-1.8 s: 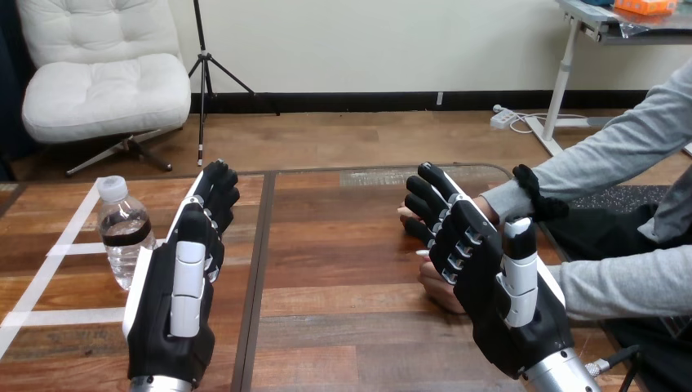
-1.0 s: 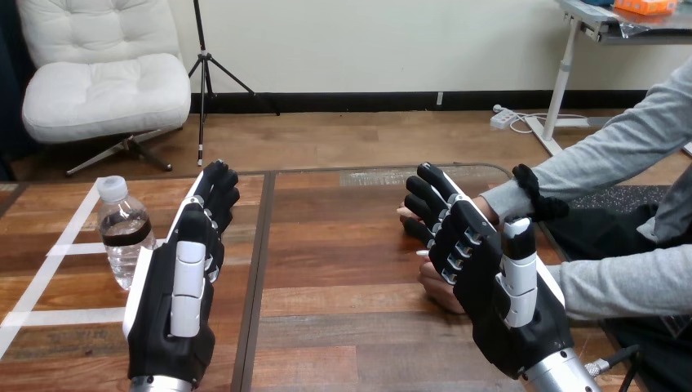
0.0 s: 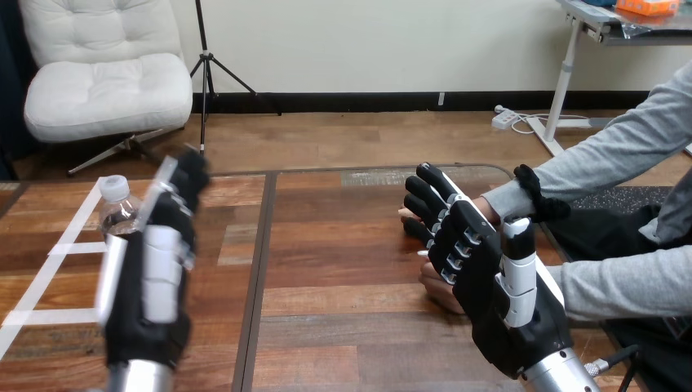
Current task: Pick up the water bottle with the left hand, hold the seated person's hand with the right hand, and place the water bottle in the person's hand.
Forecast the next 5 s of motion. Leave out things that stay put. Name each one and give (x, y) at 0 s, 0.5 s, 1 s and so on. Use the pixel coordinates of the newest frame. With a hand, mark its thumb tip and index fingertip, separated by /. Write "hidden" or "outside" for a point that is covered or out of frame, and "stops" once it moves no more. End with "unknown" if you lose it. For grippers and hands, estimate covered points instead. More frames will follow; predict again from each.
left robot hand: (166, 195)/(187, 148) (106, 158)/(121, 106) (53, 132)/(66, 71) (61, 143)/(41, 89) (69, 153)/(17, 106) (89, 166)/(6, 119) (126, 184)/(17, 127) (164, 203)/(28, 134) (180, 216)/(57, 148) (192, 226)/(80, 158) (191, 224)/(81, 157)

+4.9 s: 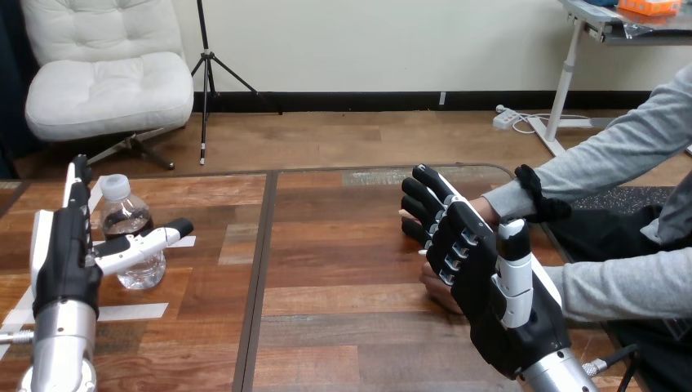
left robot hand: (190, 224)/(80, 157) (191, 224)/(83, 159) (192, 223)/(85, 161) (190, 222)/(83, 166) (188, 220)/(80, 171) (185, 214)/(76, 171) (181, 209)/(72, 170) (177, 208)/(69, 174) (176, 206)/(72, 176) (180, 205)/(81, 178) (184, 203)/(89, 181)

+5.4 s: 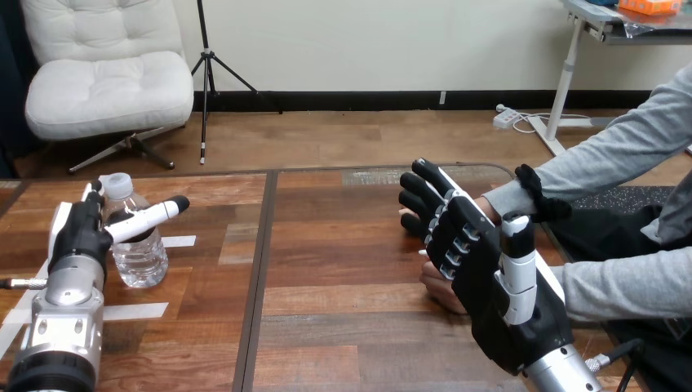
clear water bottle: (133, 234) (136, 232) (137, 232) (137, 232) (137, 232) (138, 230) (143, 226) (151, 221) stops
left robot hand: (187, 201)/(96, 183) (190, 203)/(101, 186) (190, 207)/(102, 190) (182, 219)/(98, 201) (170, 236)/(91, 218) (165, 230)/(108, 215) (168, 221)/(121, 209) (175, 214)/(129, 203) stops

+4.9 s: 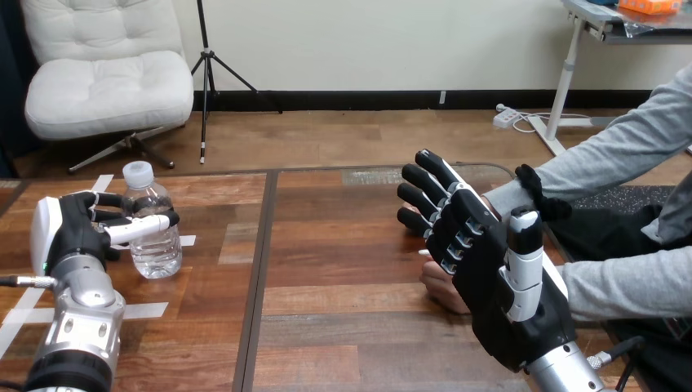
clear water bottle: (151, 223) (151, 219) (152, 220) (151, 224) (158, 228) (164, 231) (173, 248) (178, 259) (183, 253) (188, 236) (190, 223)
left robot hand: (177, 218)/(131, 201) (178, 213)/(131, 197) (180, 217)/(131, 198) (178, 221)/(130, 201) (184, 225)/(135, 205) (189, 229)/(141, 208) (197, 245)/(150, 225) (204, 256)/(156, 235) (208, 252)/(160, 228) (213, 234)/(164, 209) (216, 222)/(165, 196)
right robot hand: (524, 211)/(418, 153) (524, 211)/(418, 153) (524, 211)/(418, 154) (510, 224)/(414, 164) (488, 237)/(419, 183) (465, 251)/(424, 202) (461, 265)/(436, 218) (461, 273)/(449, 225) (461, 274)/(458, 222) (465, 274)/(465, 215) (475, 272)/(476, 207)

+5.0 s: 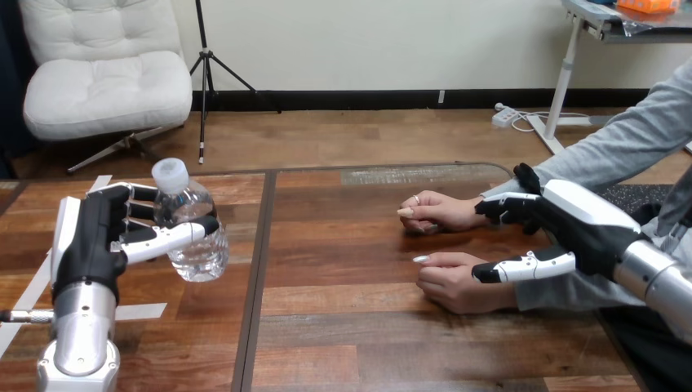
clear water bottle: (190, 223) (188, 218) (185, 213) (181, 209) (177, 207) (176, 205) (175, 202) stops
left robot hand: (216, 222)/(165, 196) (214, 218)/(162, 191) (212, 214)/(159, 187) (208, 210)/(155, 182) (203, 207)/(149, 180) (202, 205)/(148, 177) (201, 202)/(146, 173) (200, 199)/(145, 168) stops
right robot hand: (475, 272)/(476, 207) (484, 276)/(484, 205) (489, 281)/(488, 209) (495, 291)/(490, 216) (503, 303)/(492, 225) (509, 312)/(495, 233) (515, 317)/(499, 240) (521, 323)/(503, 247) (525, 329)/(507, 253) stops
person's hand without ring (right in image): (414, 260)/(422, 275) (412, 260)/(421, 275) (410, 261)/(419, 276) (406, 264)/(416, 278) (404, 265)/(415, 278) (405, 265)/(415, 278) (406, 264)/(416, 278) (407, 264)/(417, 277) (407, 263)/(417, 277) (406, 265)/(416, 278) (402, 269)/(414, 281)

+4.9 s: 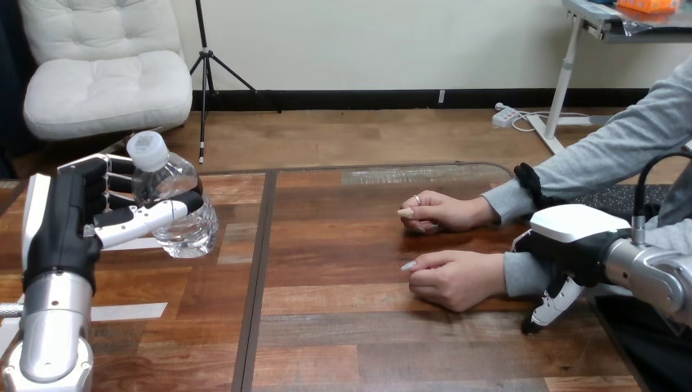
right robot hand: (524, 329)/(511, 252) (519, 326)/(509, 251) (514, 323)/(506, 249) (508, 320)/(503, 247) (499, 316)/(501, 245) (498, 314)/(500, 244) (502, 313)/(499, 243) (507, 312)/(498, 243) (512, 309)/(498, 243) (511, 304)/(497, 242) (509, 300)/(496, 241)
person's hand without ring (right in image): (402, 269)/(414, 280) (399, 271)/(412, 281) (396, 273)/(410, 282) (394, 274)/(408, 282) (393, 273)/(407, 282) (392, 273)/(406, 282) stops

